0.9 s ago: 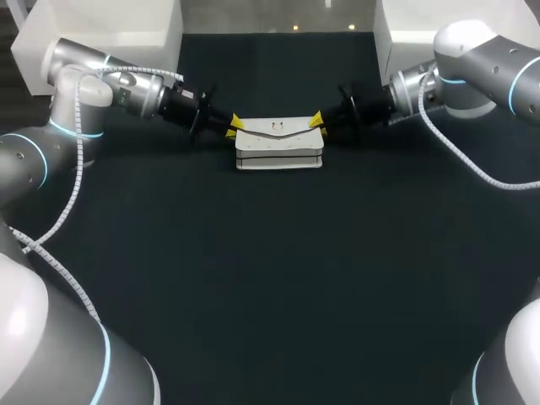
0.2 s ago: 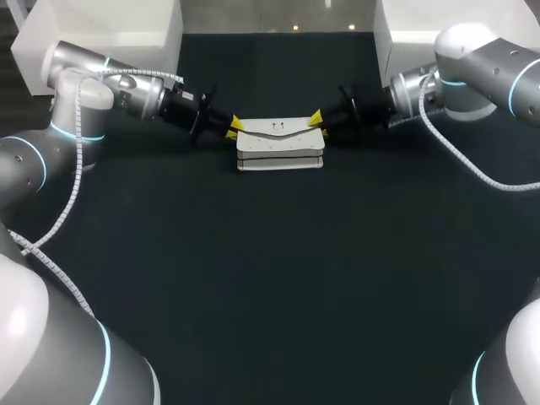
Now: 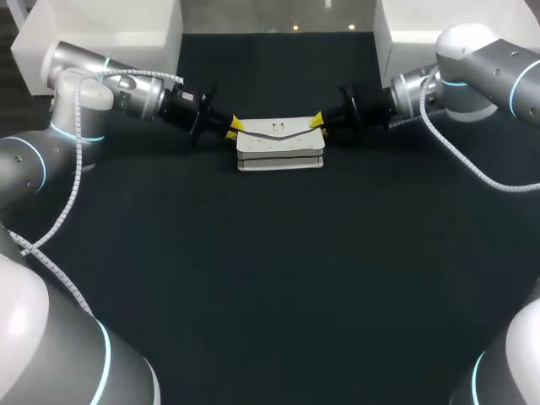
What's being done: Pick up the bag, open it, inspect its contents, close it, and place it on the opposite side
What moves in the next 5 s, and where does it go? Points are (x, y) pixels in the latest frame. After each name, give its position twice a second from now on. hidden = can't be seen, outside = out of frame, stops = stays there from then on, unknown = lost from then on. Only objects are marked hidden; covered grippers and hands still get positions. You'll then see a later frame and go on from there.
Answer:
white handbag: (279, 143) (279, 143) (279, 143) (286, 143) (296, 143) (315, 145) (336, 146) (367, 143) (399, 137) (420, 129) (430, 125)
robot's left gripper: (237, 129) (227, 121) (212, 120) (203, 119) (195, 117) (178, 108) (179, 104) (160, 94) (145, 91) (132, 90) (131, 90)
robot's right gripper: (315, 128) (321, 127) (322, 134) (319, 138) (341, 137) (374, 140) (374, 140) (403, 138) (445, 133) (467, 125) (467, 125)

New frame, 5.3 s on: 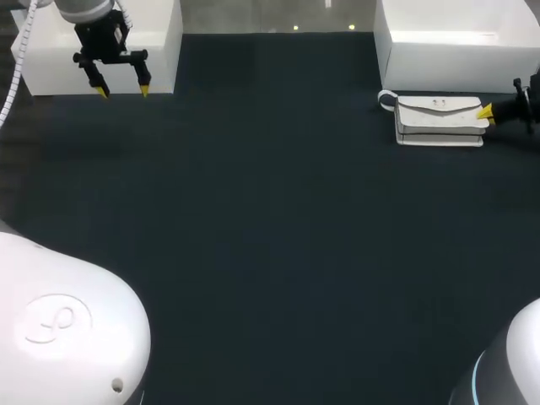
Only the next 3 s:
white handbag: (440, 121) (455, 112) (464, 107) stops
robot's right gripper: (483, 118) (504, 109) (508, 103) (510, 100) (523, 98) (538, 96) (531, 88)

